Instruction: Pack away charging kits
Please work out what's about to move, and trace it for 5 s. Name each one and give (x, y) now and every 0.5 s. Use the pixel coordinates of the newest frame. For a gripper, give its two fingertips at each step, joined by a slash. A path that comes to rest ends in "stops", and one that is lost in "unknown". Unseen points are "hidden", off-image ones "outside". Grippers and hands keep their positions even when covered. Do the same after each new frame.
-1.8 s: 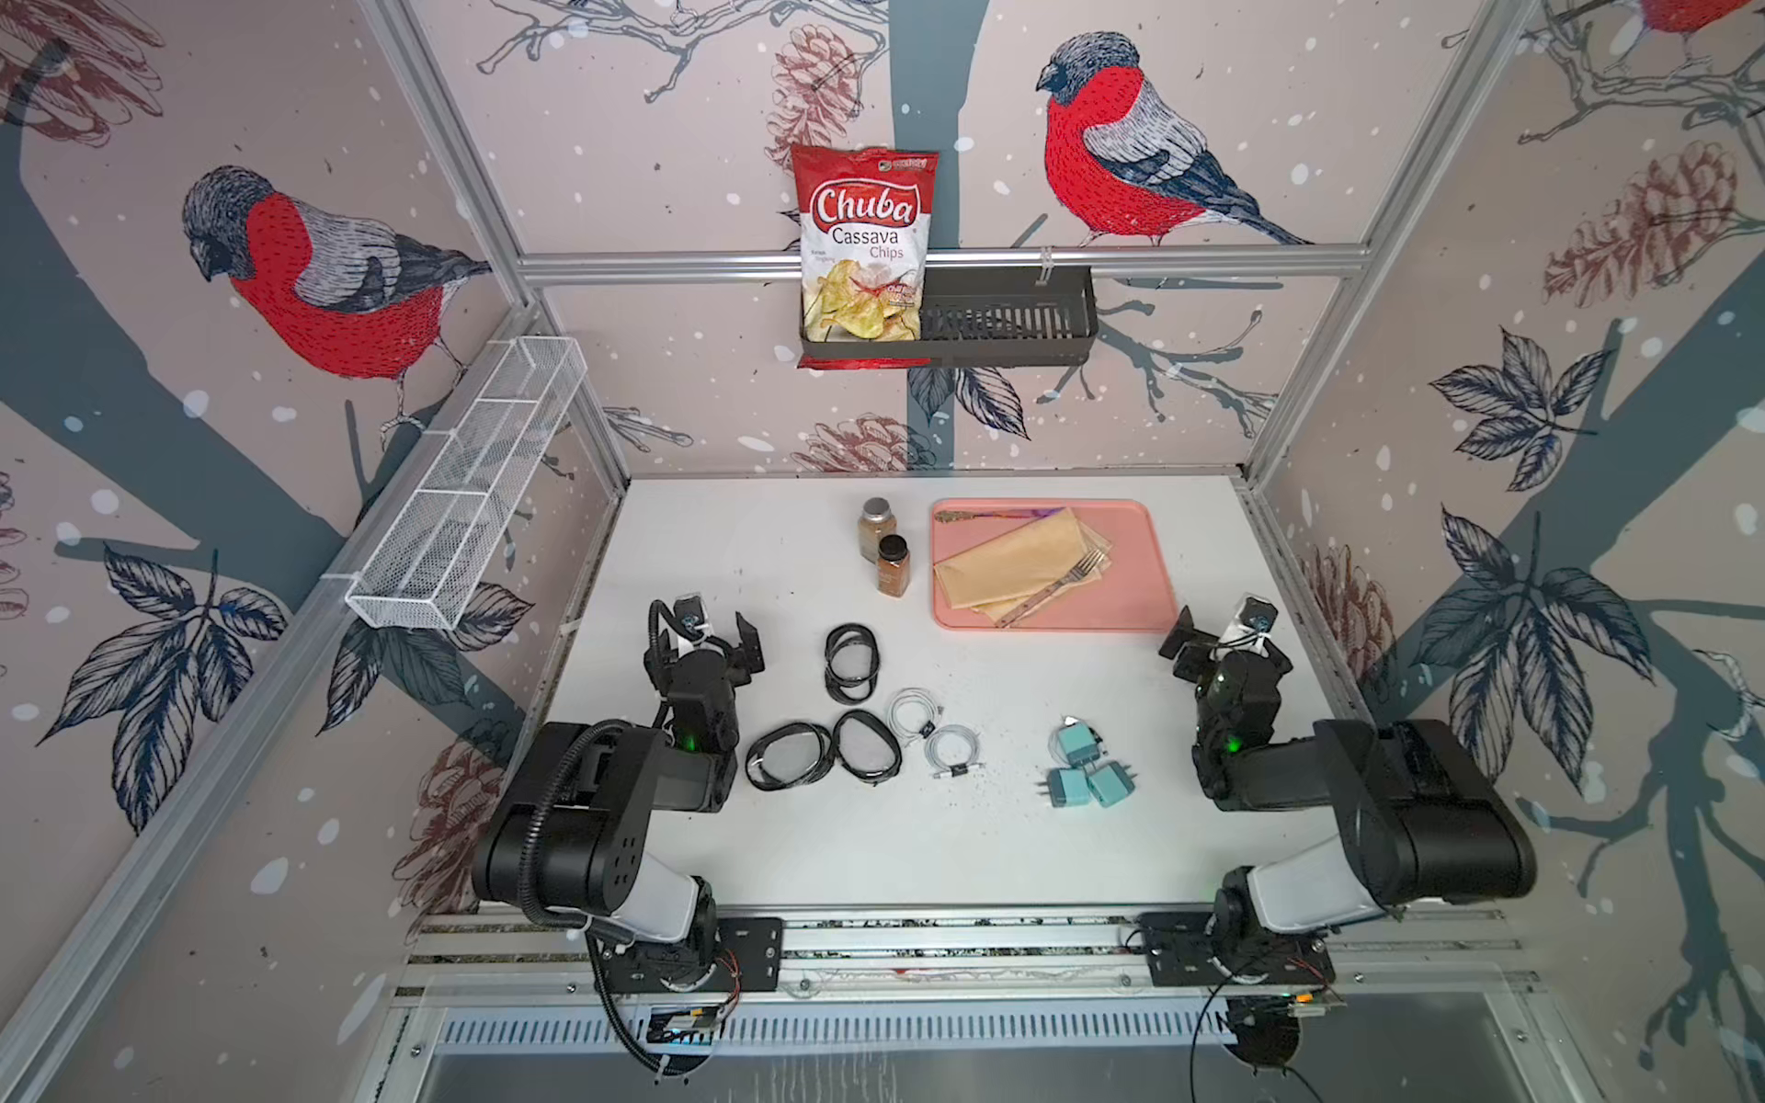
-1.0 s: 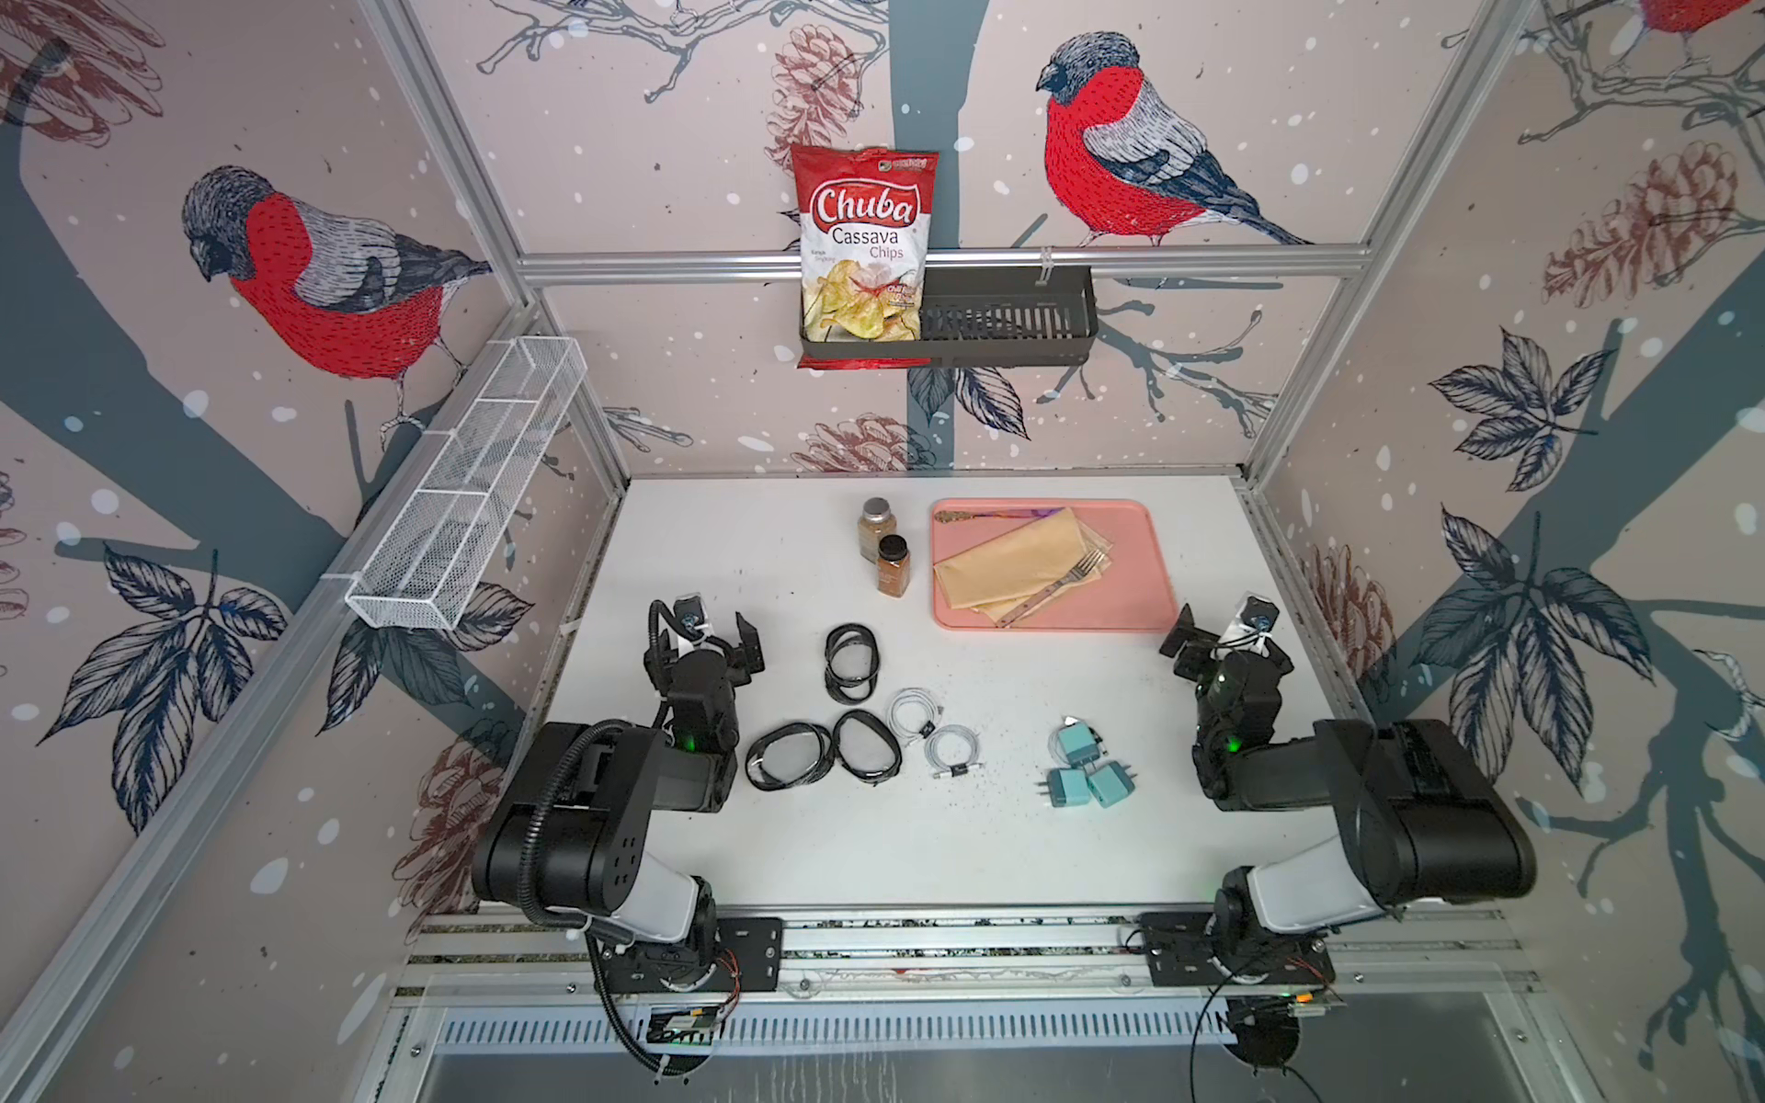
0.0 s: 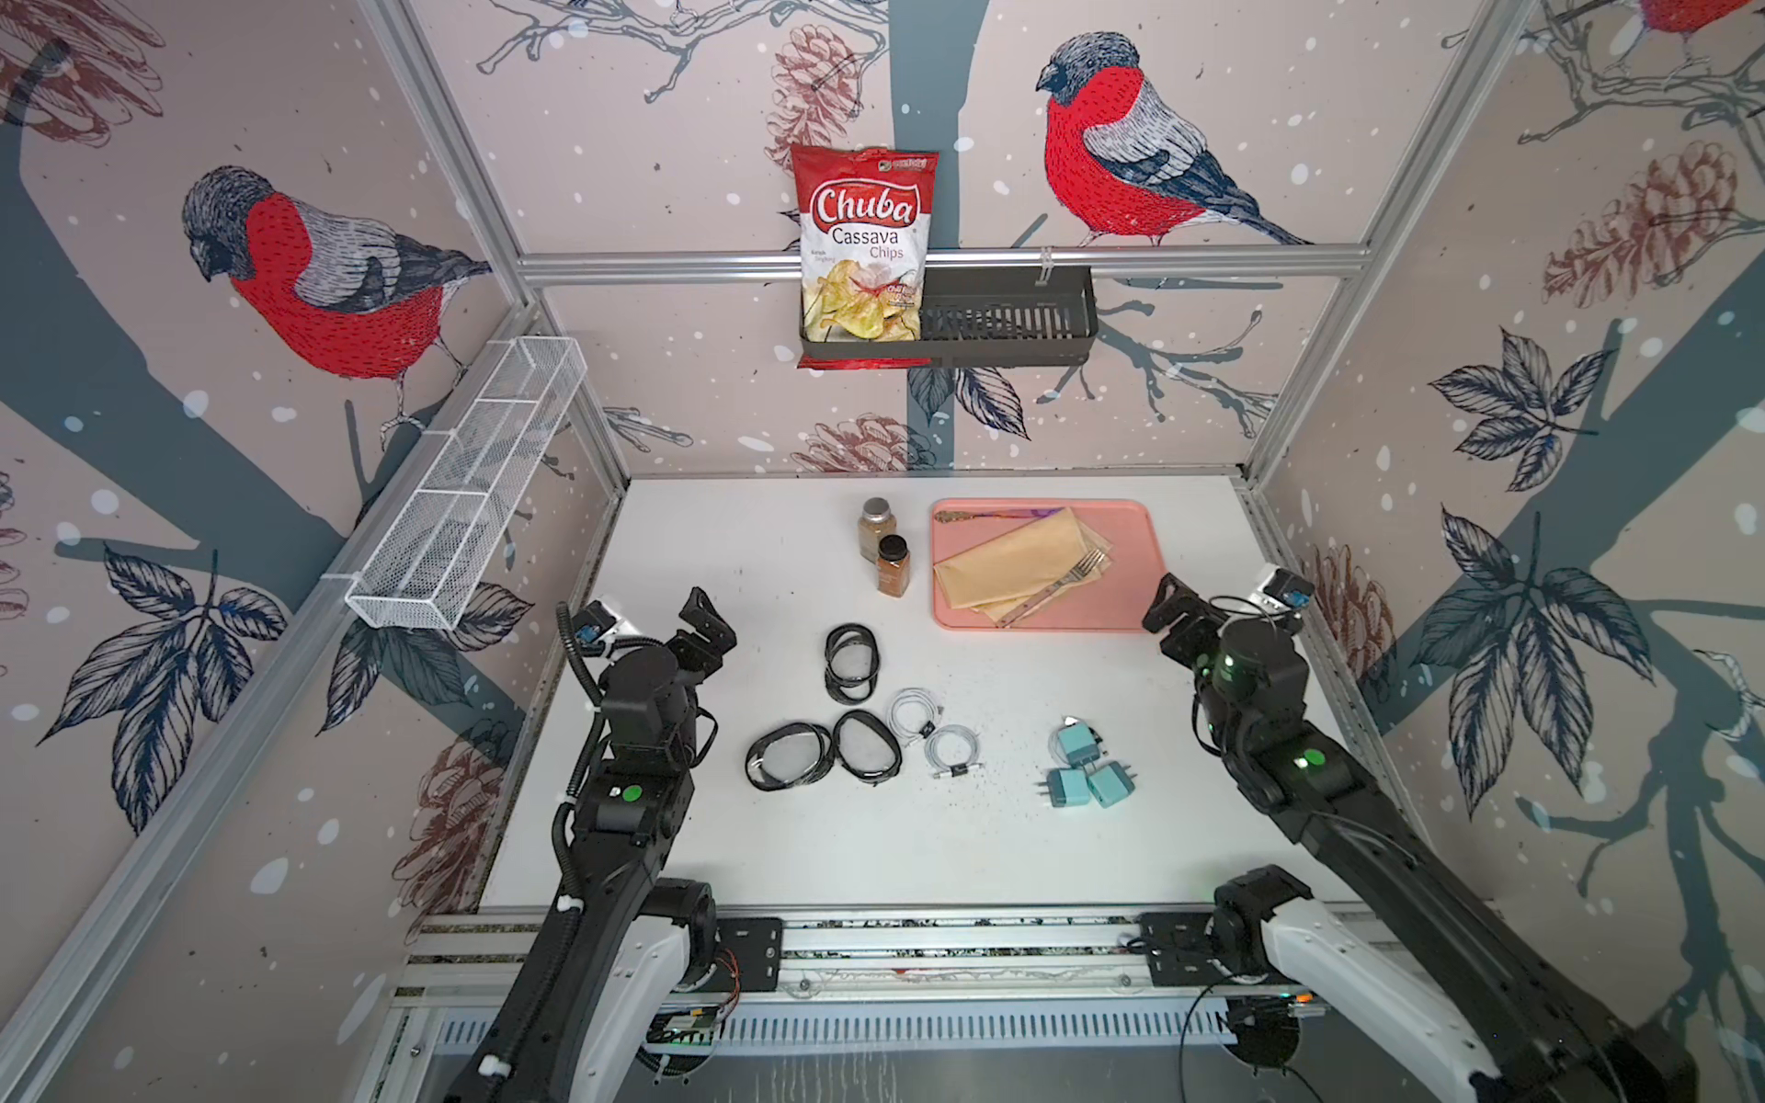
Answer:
black coiled cable: (866, 745) (866, 745) (866, 745) (866, 745) (866, 745) (866, 745) (869, 745) (886, 737) (906, 729) stops
white coiled cable: (913, 714) (913, 714) (913, 714) (913, 714) (913, 714) (913, 714) (913, 714) (927, 706) (946, 694) stops
robot's left gripper: (643, 633)/(701, 590) (704, 666)/(755, 636) (824, 720)/(874, 713) (841, 717)/(888, 710) (835, 727)/(877, 723) (826, 757)/(874, 748) (836, 752)/(886, 738) (870, 739)/(878, 737) (888, 726)/(891, 726) (889, 732)/(893, 732) (864, 721)/(903, 724)
robot's right gripper: (1164, 578)/(1226, 614) (1109, 655)/(1157, 672) (1105, 672)/(1146, 691) (1060, 682)/(1101, 694) (1004, 684)/(1043, 689) (980, 698)/(1014, 699) (998, 699)/(1030, 702) (1005, 705)/(1036, 708) (980, 716)/(1004, 718) (931, 723)/(945, 723) (921, 724)/(923, 724)

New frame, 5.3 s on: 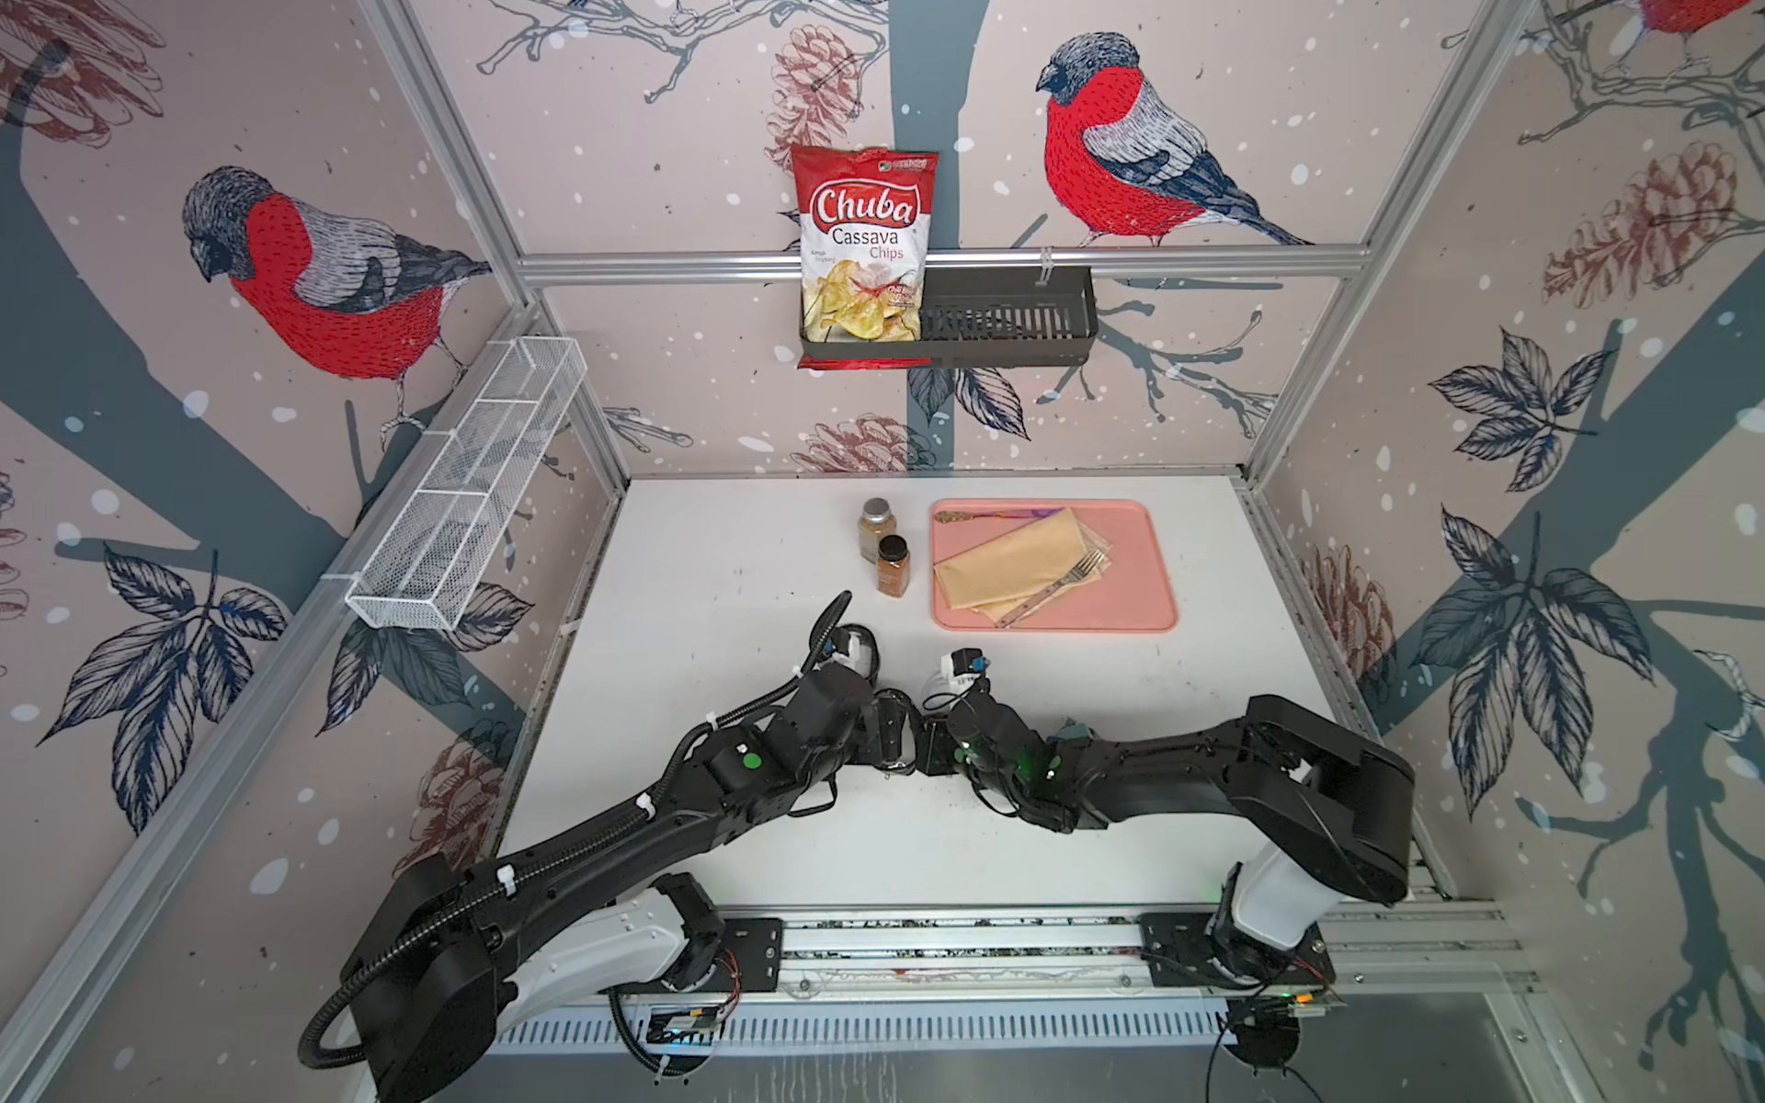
robot's left gripper: (849, 710)/(903, 710) (831, 700)/(891, 692) (841, 708)/(898, 701) (865, 728)/(916, 730) (874, 732)/(918, 738) (879, 734)/(892, 735) (885, 726)/(889, 726) (885, 725)/(889, 725) (879, 723)/(883, 723) (881, 717)/(885, 717) (899, 700)/(903, 701)
robot's right gripper: (912, 724)/(913, 724) (910, 721)/(923, 720) (955, 702)/(973, 704) (1020, 703)/(1039, 708) (1021, 705)/(1040, 709) (1021, 706)/(1041, 711) (1006, 707)/(1025, 712) (961, 702)/(981, 705) (944, 695)/(960, 697) (969, 700)/(973, 700) (969, 699)/(972, 699)

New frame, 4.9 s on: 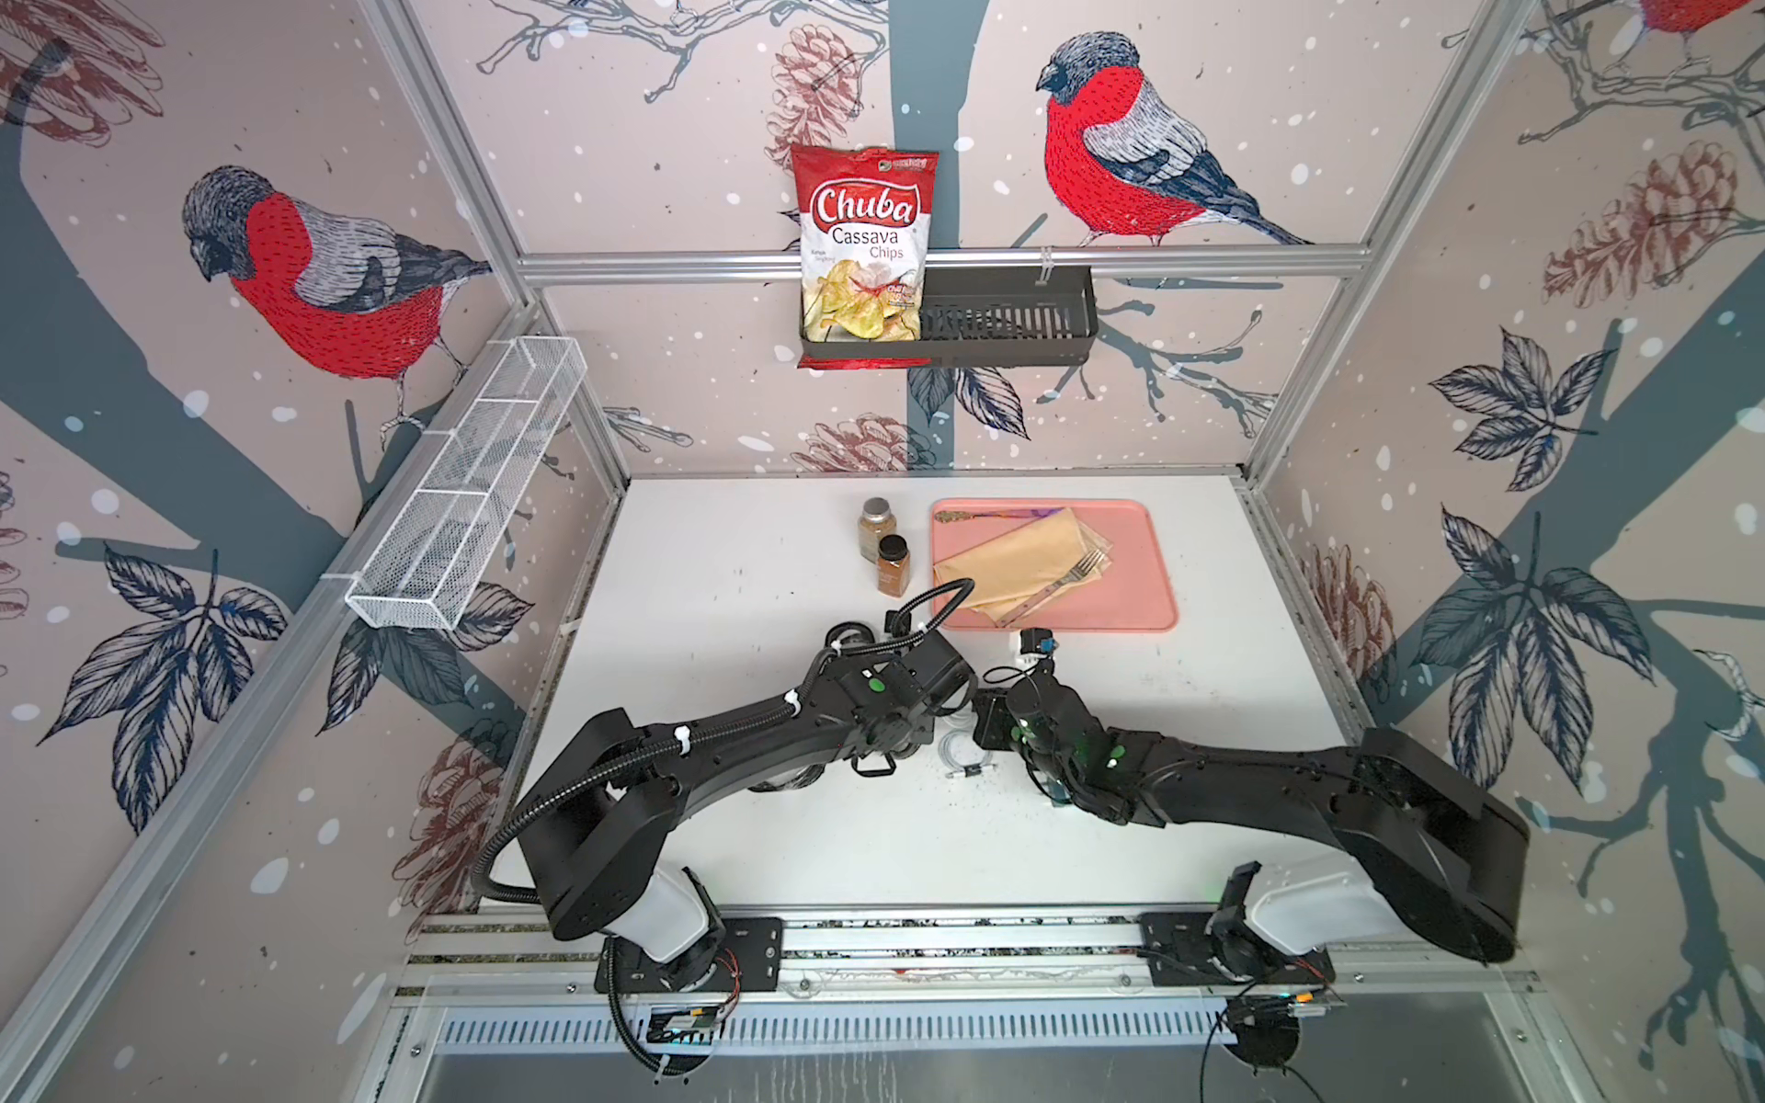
robot's left gripper: (893, 706)/(896, 706) (907, 695)/(911, 695) (926, 701)/(930, 701) (932, 700)/(935, 701) (924, 697)/(928, 698) (933, 706)/(936, 706) (926, 694)/(929, 694) (917, 696)/(920, 696) (915, 691)/(919, 691) stops
robot's right gripper: (974, 695)/(977, 695) (956, 706)/(960, 706) (950, 709)/(954, 709) (946, 710)/(949, 711) (948, 710)/(951, 710) (945, 700)/(948, 700) (937, 698)/(949, 698) (944, 695)/(966, 697) (937, 699)/(947, 700) (930, 698)/(950, 699) (952, 692)/(975, 694)

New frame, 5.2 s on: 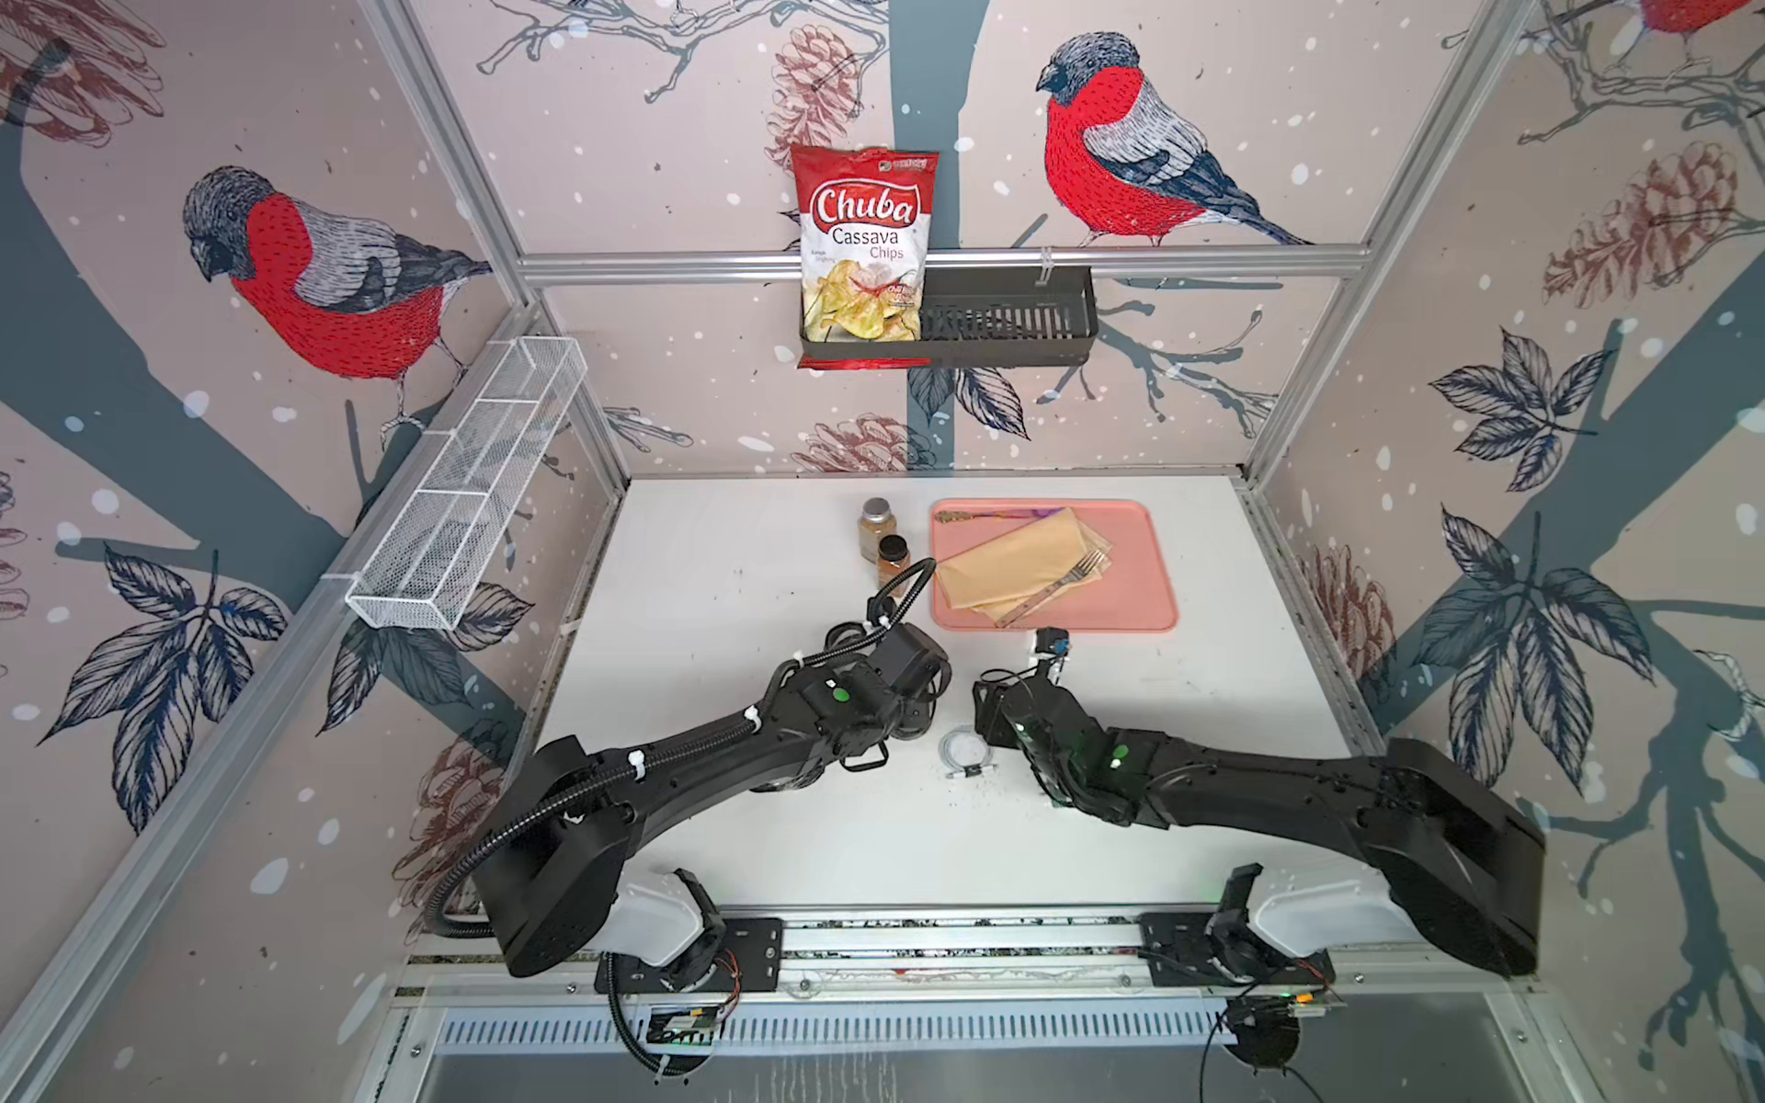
black coiled cable: (913, 703) (916, 700) (916, 700) (918, 700) (922, 699) (943, 691) (969, 684) (974, 692) stops
robot's left gripper: (898, 683)/(902, 683) (903, 681)/(907, 681) (904, 681)/(907, 681) (905, 682)/(908, 682) (907, 682)/(910, 682) (933, 670)/(937, 670) (967, 661)/(970, 661) (983, 674)/(986, 674) stops
robot's right gripper: (975, 688)/(1010, 693) (1065, 717)/(1107, 731) (1035, 732)/(1073, 740) (1011, 727)/(1047, 733) (1000, 728)/(1030, 732) (1004, 708)/(1030, 713) (991, 687)/(1016, 691) (980, 683)/(1004, 688) stops

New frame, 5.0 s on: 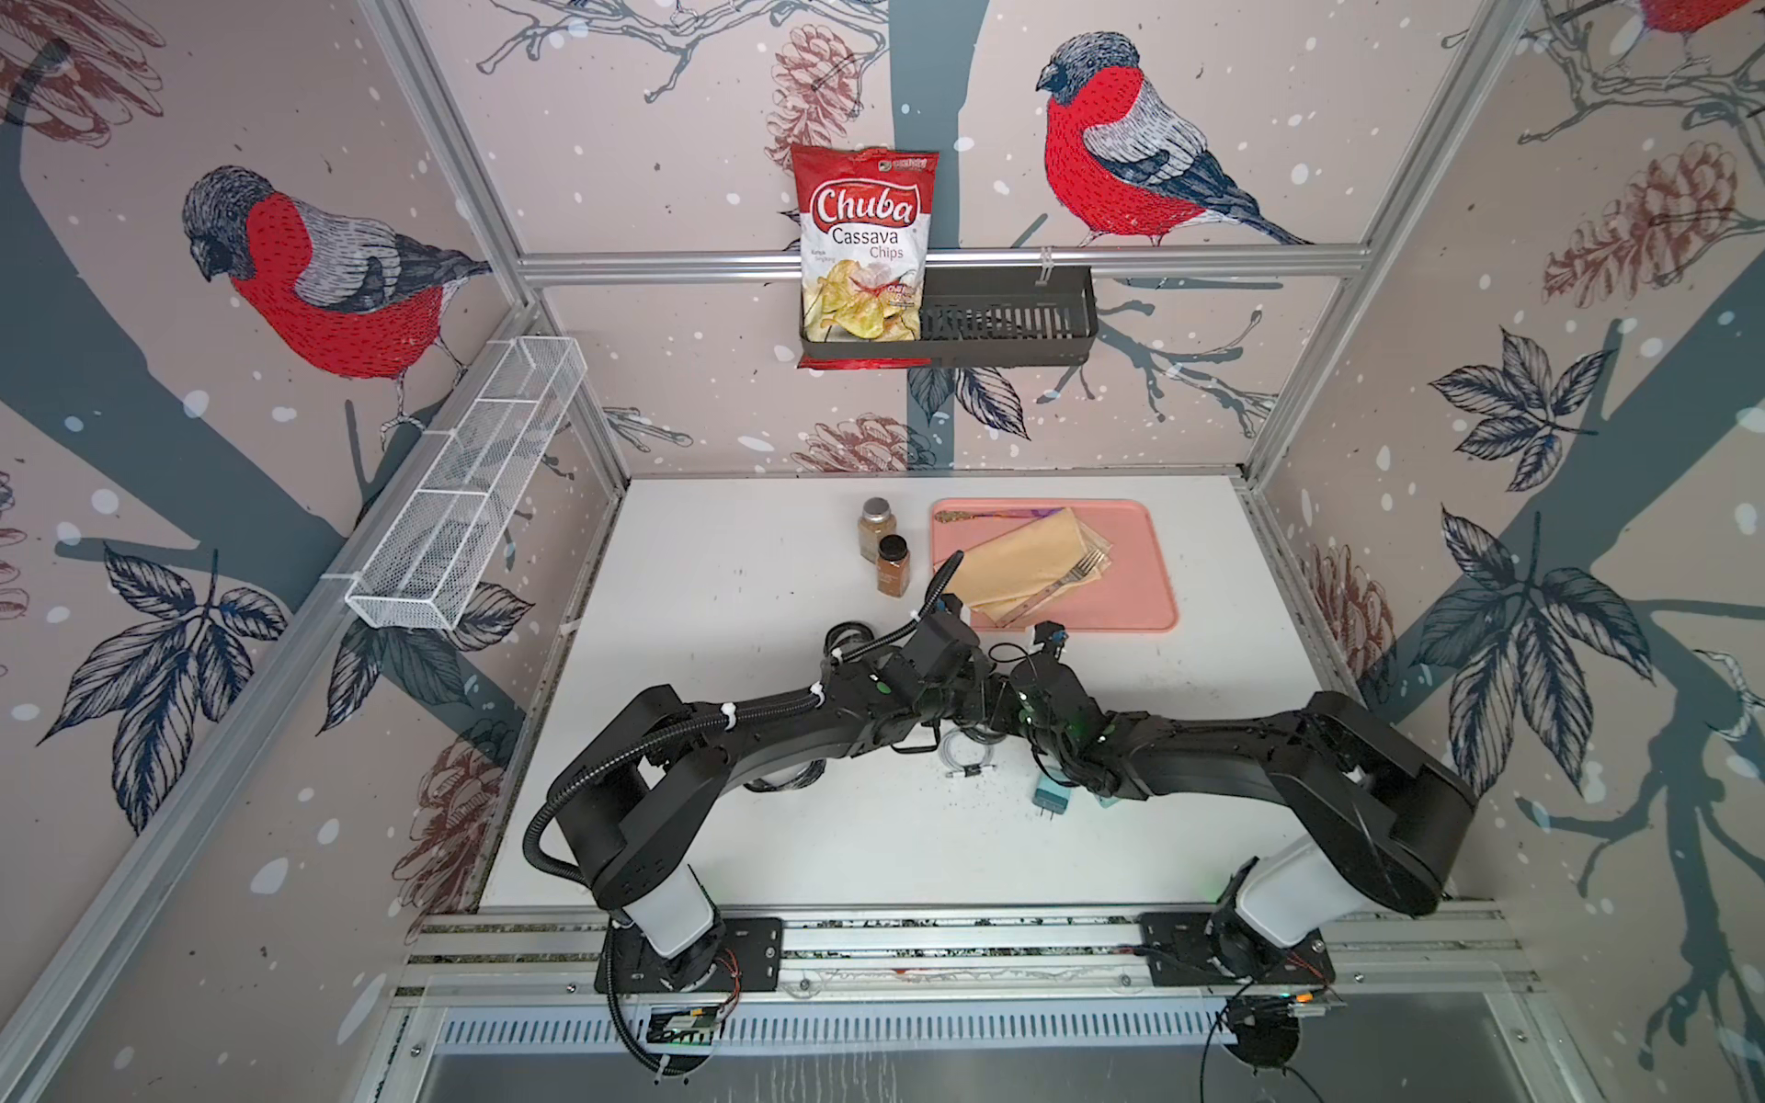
robot's left gripper: (983, 685)/(986, 686) (971, 675)/(1005, 675) (931, 670)/(973, 669) (929, 678)/(971, 677) (942, 679)/(983, 678) (951, 685)/(991, 684) (960, 692)/(998, 690) (967, 694)/(1003, 692) stops
robot's right gripper: (976, 686)/(1006, 693) (1010, 675)/(1038, 685) (994, 677)/(1025, 685) (1008, 699)/(1020, 703) stops

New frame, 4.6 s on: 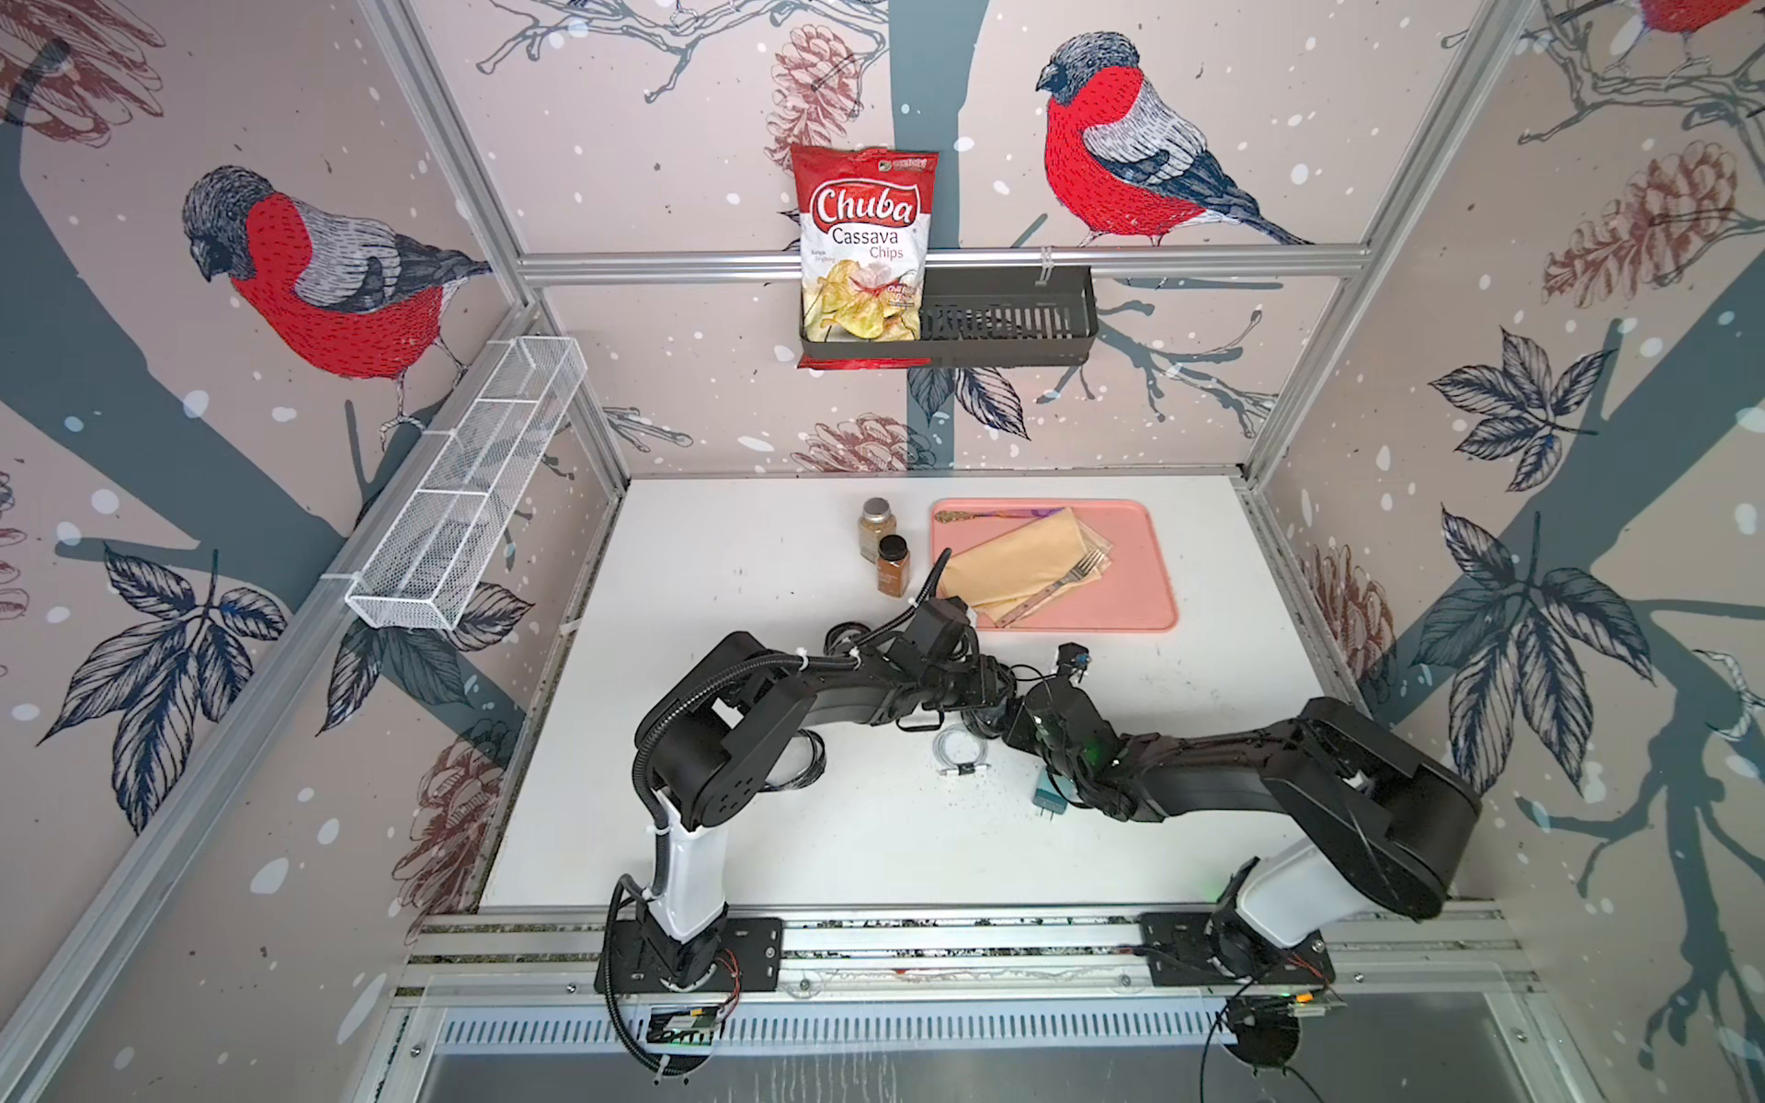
black coiled cable: (985, 700) (982, 700) (985, 692) (985, 667) (964, 616) (927, 565) (913, 567) stops
teal charger: (987, 703) (985, 706) (986, 699) (986, 674) (968, 621) (932, 571) (916, 573) stops
robot's left gripper: (980, 689)/(1010, 686) (974, 686)/(1004, 682) (987, 683)/(1003, 681) (990, 654)/(1007, 652) (946, 589)/(964, 586) (904, 539)/(924, 535) (886, 537)/(904, 534) (882, 544)/(899, 539) stops
robot's right gripper: (1010, 706)/(1014, 708) (1008, 707)/(1013, 708) (1008, 703)/(1014, 705) (1012, 677)/(1030, 682) (996, 688)/(1020, 684) (935, 704)/(959, 684) (905, 686)/(920, 667) (882, 648)/(895, 632) (876, 639)/(889, 625) stops

